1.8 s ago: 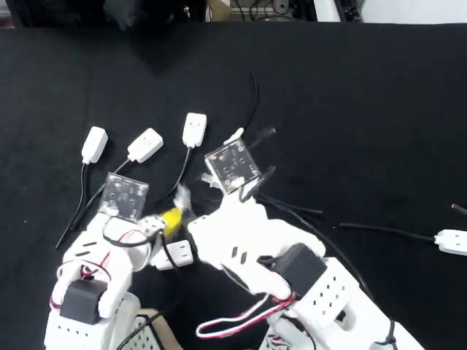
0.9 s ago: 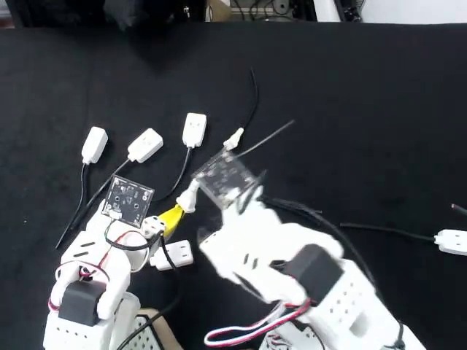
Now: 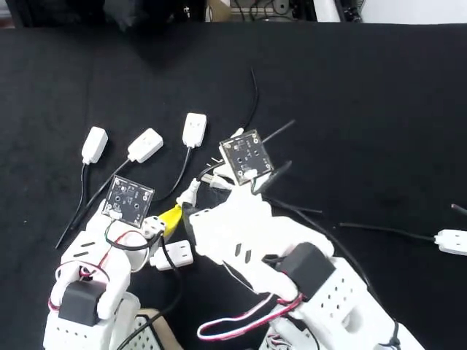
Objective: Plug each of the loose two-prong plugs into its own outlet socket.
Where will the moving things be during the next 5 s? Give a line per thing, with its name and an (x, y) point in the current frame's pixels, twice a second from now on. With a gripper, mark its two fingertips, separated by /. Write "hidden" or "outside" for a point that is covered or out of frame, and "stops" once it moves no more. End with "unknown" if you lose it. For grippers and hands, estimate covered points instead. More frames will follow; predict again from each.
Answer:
white two-prong plug with black cord: (188, 195) (190, 197) (190, 198) (191, 201) (193, 203) (191, 203) (199, 197) (199, 192) (196, 189) (191, 185) (181, 183)
left gripper: (179, 203)/(183, 205) (181, 206)/(185, 208) (182, 208)/(186, 210) (182, 210)/(186, 213) (182, 214)/(186, 216) (165, 199)/(185, 210) (159, 180)/(190, 204) (153, 168)/(189, 195) (145, 158)/(185, 186) (139, 150)/(181, 178) (135, 148)/(174, 174)
right gripper: (183, 203)/(210, 187) (179, 199)/(202, 186) (178, 198)/(200, 187) (178, 200)/(200, 190) (178, 203)/(200, 194) (184, 212)/(206, 195) (211, 228)/(224, 198) (214, 226)/(224, 193) (209, 218)/(219, 187) (203, 210)/(214, 181) (188, 203)/(208, 177)

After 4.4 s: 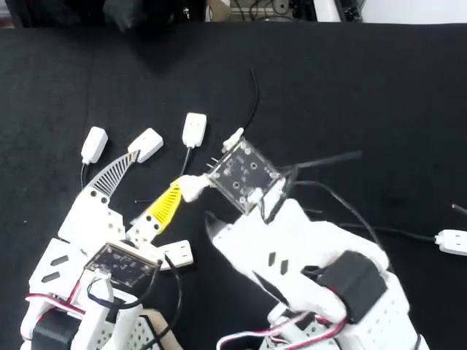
white two-prong plug with black cord: (193, 186) (183, 184) (173, 182) (176, 181) (179, 181) (182, 181) (182, 182) (183, 188) (186, 184) (191, 177) (212, 195)
left gripper: (139, 150)/(182, 179) (136, 149)/(175, 175) (133, 147)/(168, 171) (135, 148)/(169, 171) (136, 149)/(171, 172) (138, 149)/(172, 172) (139, 150)/(173, 173) (138, 152)/(176, 182) (131, 154)/(175, 187) (116, 160)/(163, 187) (90, 186)/(134, 198)
right gripper: (206, 211)/(215, 182) (191, 204)/(209, 178) (176, 197)/(203, 174) (174, 192)/(198, 172) (172, 188)/(193, 170) (170, 184)/(188, 168) (170, 185)/(183, 174) (172, 191)/(183, 181) (175, 188)/(184, 178) (180, 183)/(190, 173) (203, 202)/(212, 191)

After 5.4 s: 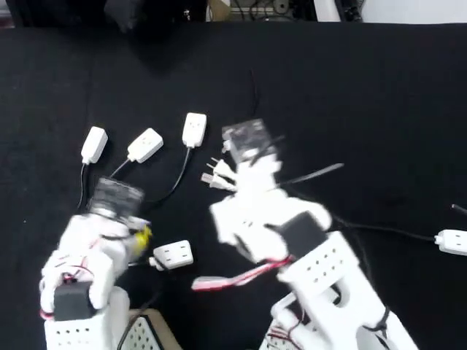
white two-prong plug with black cord: (235, 200) (252, 201) (269, 201) (286, 202) (286, 203) (283, 205) (269, 210) (225, 215) (206, 216) stops
white outlet socket with black cord: (173, 255) hidden hidden hidden hidden hidden (194, 229) stops
left gripper: (109, 222)/(148, 229) (127, 231)/(157, 243) (144, 239)/(165, 257) (162, 248)/(174, 271) (167, 244)/(179, 264) (178, 229)/(193, 248) (170, 217)/(193, 234) (124, 223)/(158, 229) (107, 228)/(145, 231) stops
right gripper: (228, 206)/(235, 195) (244, 207)/(251, 195) (260, 207)/(268, 196) (276, 207)/(285, 197) (275, 208)/(284, 198) (272, 210)/(282, 200) (260, 215)/(268, 204) (220, 221)/(224, 209) (207, 223)/(204, 211) stops

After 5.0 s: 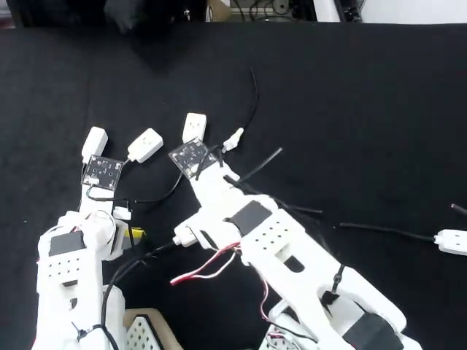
white two-prong plug with black cord: (206, 215) (207, 215) (208, 216) (206, 222) (288, 218) hidden hidden hidden hidden hidden hidden
white outlet socket with black cord: (191, 230) (192, 230) (194, 231) (193, 236) (269, 229) hidden hidden hidden (441, 233) stops
right gripper: (209, 222)/(201, 210) (211, 221)/(203, 209) (212, 222)/(203, 211) (210, 227)/(201, 217) (289, 224)/(284, 211) (340, 222)/(339, 207) (373, 221)/(377, 203) (405, 219)/(414, 199) (306, 186)/(329, 173) (216, 179)/(242, 170) (221, 178)/(244, 182)

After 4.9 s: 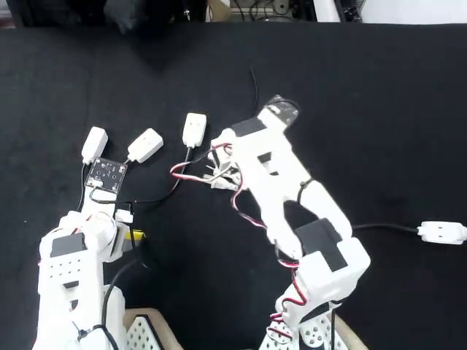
white two-prong plug with black cord: (220, 182) (220, 182) (217, 197) (217, 197) (217, 197) (217, 197) (217, 197) (215, 199) (192, 225) (199, 215) (206, 205)
right gripper: (221, 177)/(245, 182) (220, 179)/(239, 185) (218, 192)/(235, 192) (215, 194)/(232, 194) (223, 195)/(239, 192) (223, 198)/(239, 192) (232, 203)/(242, 192) (223, 203)/(230, 193) (203, 221)/(208, 213) (203, 207)/(210, 201) (204, 192)/(212, 189)

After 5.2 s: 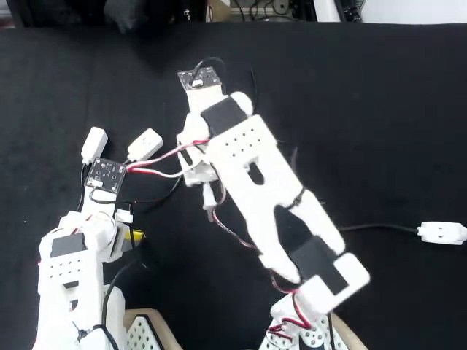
white two-prong plug with black cord: (209, 201) (223, 220) (229, 237) (232, 241) (224, 243) (224, 243) (223, 245) (221, 246) (217, 246) hidden (199, 200)
right gripper: (204, 187)/(213, 184) (215, 210)/(224, 206) (221, 226)/(231, 222) (223, 232)/(236, 227) (217, 235)/(236, 231) (215, 240)/(232, 237) (215, 241)/(229, 238) (215, 242)/(226, 239) (210, 238)/(221, 236) (202, 220)/(213, 217) (194, 205)/(206, 201)

